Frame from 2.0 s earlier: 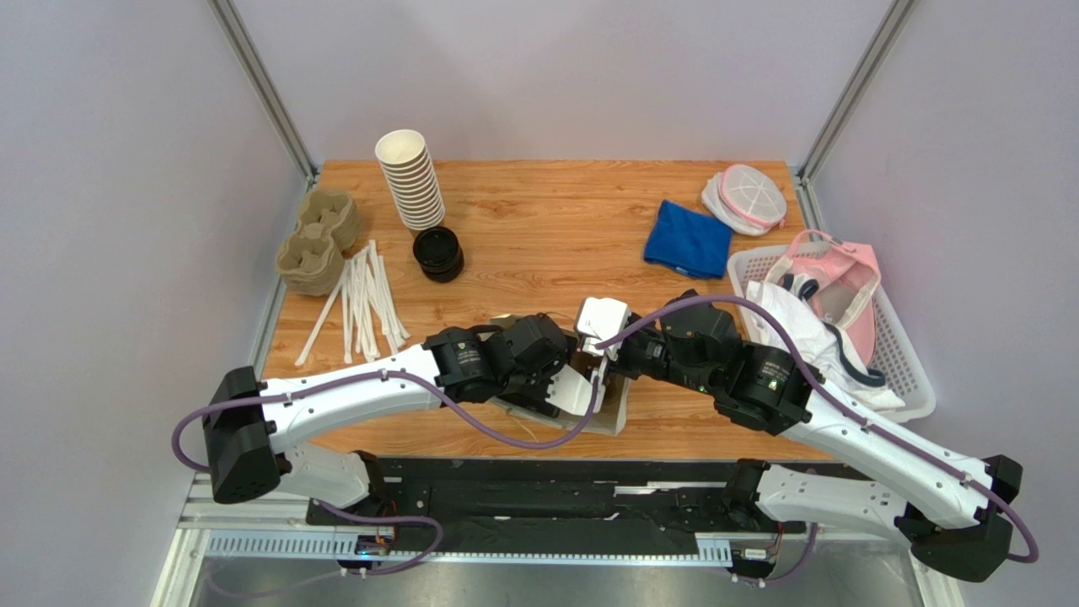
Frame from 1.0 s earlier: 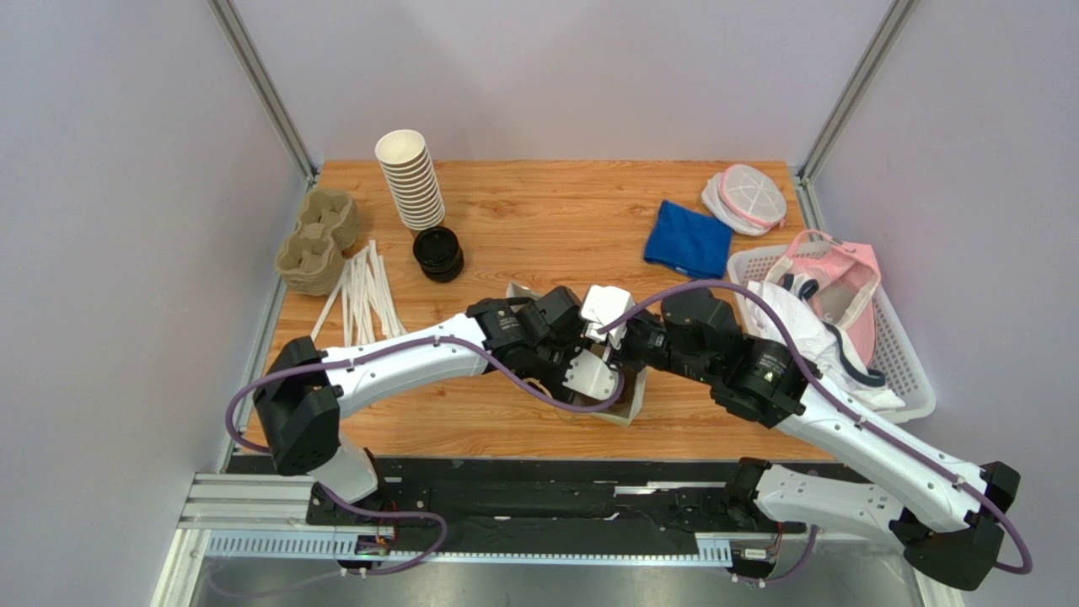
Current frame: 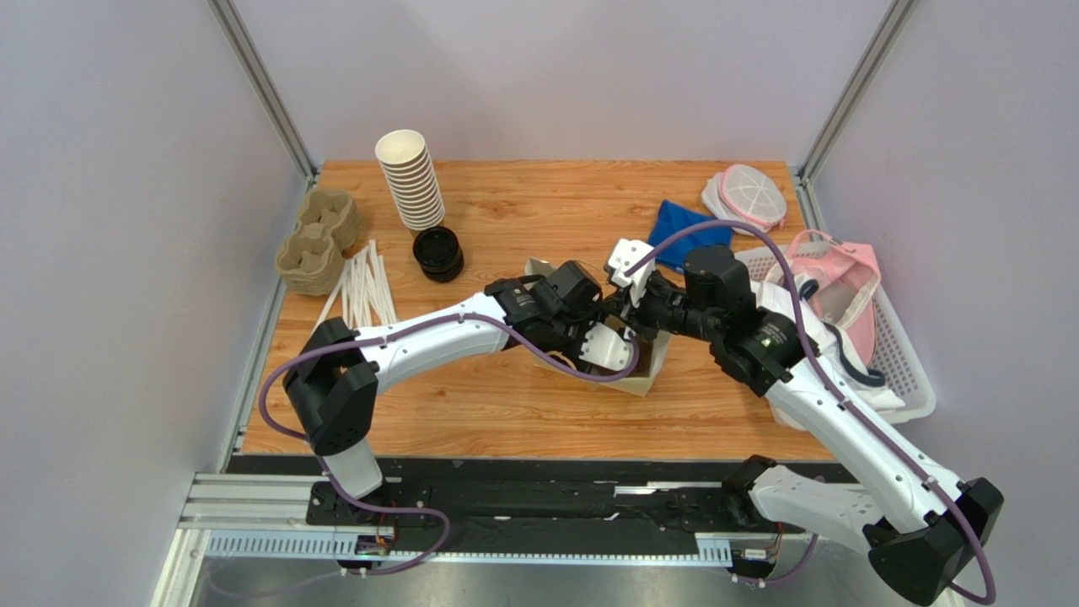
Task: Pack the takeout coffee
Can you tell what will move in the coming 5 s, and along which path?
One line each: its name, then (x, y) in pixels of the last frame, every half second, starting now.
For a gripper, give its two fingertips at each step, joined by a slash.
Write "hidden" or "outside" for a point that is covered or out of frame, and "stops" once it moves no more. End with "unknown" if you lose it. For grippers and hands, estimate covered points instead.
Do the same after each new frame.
brown paper bag: (595, 330) (588, 336) (583, 339) (580, 341) (577, 345) (573, 350) (572, 352) (567, 352) (565, 354) stops
robot's left gripper: (572, 316)/(560, 353) (563, 322)/(551, 358) (559, 327)/(546, 364) (559, 329)/(546, 366) (564, 325)/(550, 363) (567, 319)/(553, 358) (567, 305)/(554, 347) (554, 313)/(542, 354) (545, 318)/(533, 359) stops
robot's right gripper: (600, 307)/(600, 306) (596, 305)/(596, 305) (593, 299)/(594, 299) (593, 296)/(593, 296) (593, 296)/(593, 296) (593, 296)/(594, 296) (594, 296)/(594, 296) (595, 296)/(595, 295) (587, 311)/(587, 310) (586, 312)/(586, 312) (581, 319)/(581, 319)

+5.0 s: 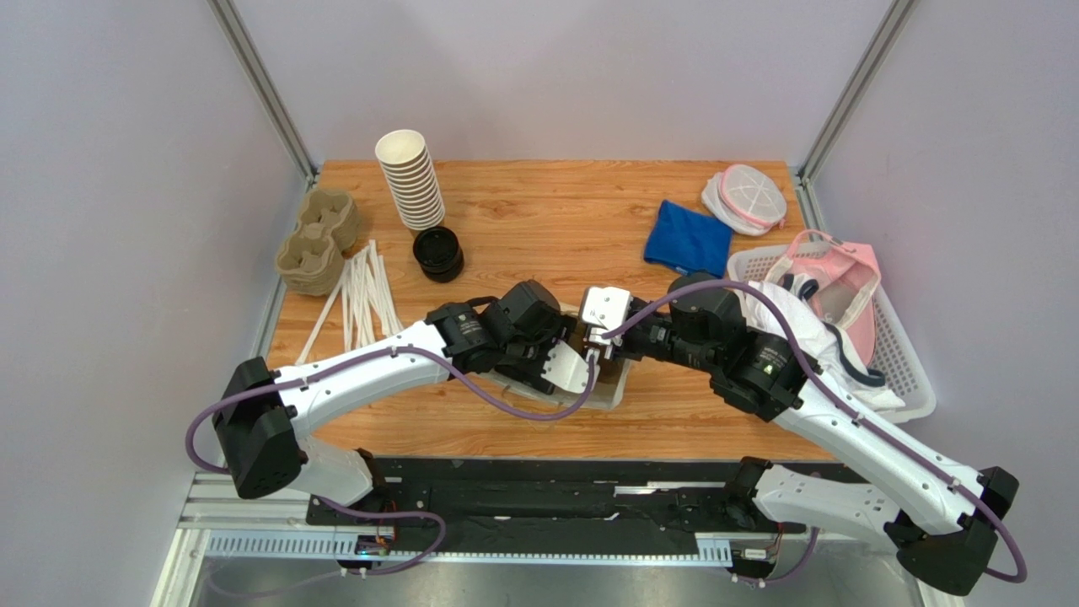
brown paper bag: (558, 356) (560, 356) (573, 329) (579, 319) (579, 316) (576, 318) stops
robot's left gripper: (543, 320)/(530, 358) (547, 320)/(533, 357) (557, 312)/(542, 347) (559, 304)/(545, 338) (556, 300)/(542, 334) (555, 294)/(540, 333) (557, 295)/(540, 335) (564, 292)/(546, 334) (564, 289)/(547, 331) (566, 266)/(554, 310) (557, 237)/(560, 276)
robot's right gripper: (581, 320)/(582, 319) (582, 321)/(582, 321) (591, 289)/(591, 288) (594, 274)/(594, 274) stops

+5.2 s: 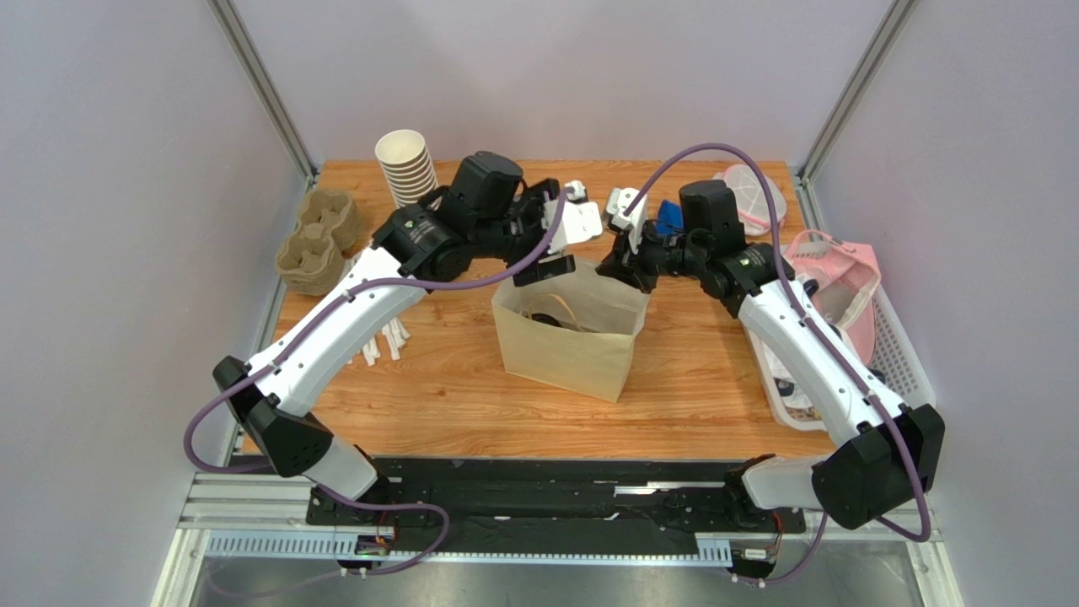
white wrapped straw: (322, 315) (322, 315) (322, 315) (322, 315) (323, 315) (325, 315) (325, 315) (325, 318) (328, 274) (417, 181) (450, 141)
robot's left gripper: (550, 220)/(560, 266) (430, 165)/(474, 192) (323, 314)/(351, 311) (300, 329)/(321, 329) (299, 323)/(314, 326) (301, 327)/(316, 331) (312, 335)/(323, 337) (320, 347)/(320, 347) (319, 318)/(319, 318) (413, 222)/(413, 222) (452, 185)/(452, 185)
robot's right gripper: (598, 270)/(598, 269) (597, 271)/(597, 270) (596, 279)/(600, 269) (596, 292)/(605, 264) (596, 286)/(608, 252) (596, 281)/(612, 242) (596, 283)/(613, 241) (598, 275)/(622, 227) (604, 263)/(632, 212) (578, 159)/(607, 118) (483, 124)/(502, 91)

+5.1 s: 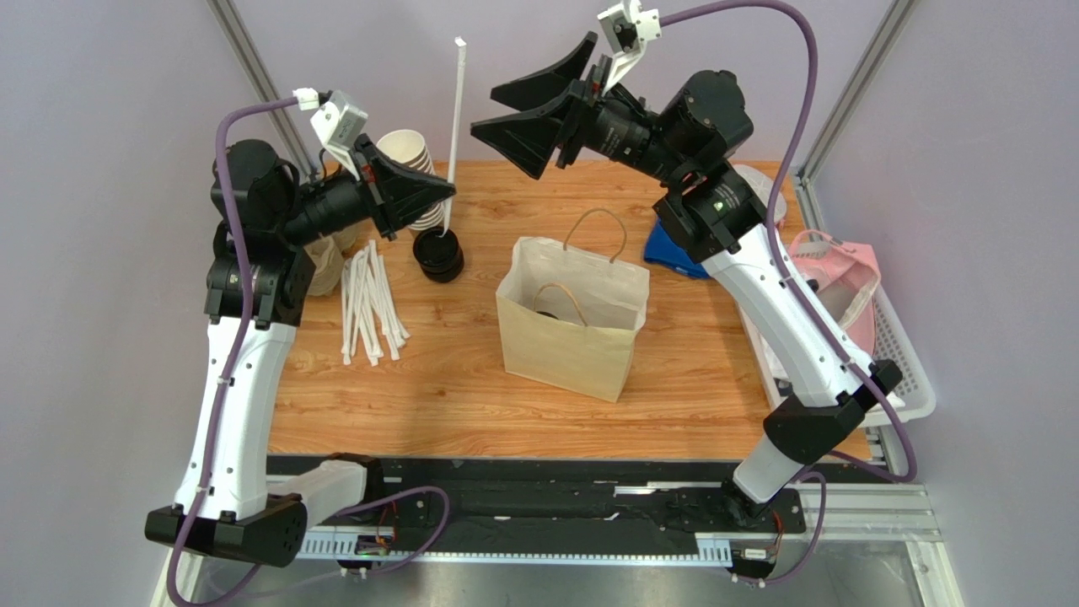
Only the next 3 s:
white wrapped straw: (454, 137) (459, 152) (478, 163) (558, 247) (573, 297) (580, 315) hidden
robot's left gripper: (454, 186)/(454, 186) (461, 202)/(461, 202) (439, 190)/(461, 215) (424, 188)/(451, 213) (426, 198)/(454, 223) (422, 206)/(454, 227) (393, 191)/(434, 207)
robot's right gripper: (478, 120)/(497, 87) (454, 103)/(463, 88) (466, 114)/(466, 114) (538, 216)/(538, 216) (551, 272)/(552, 271) (553, 276)/(567, 249) (617, 181)/(667, 149)

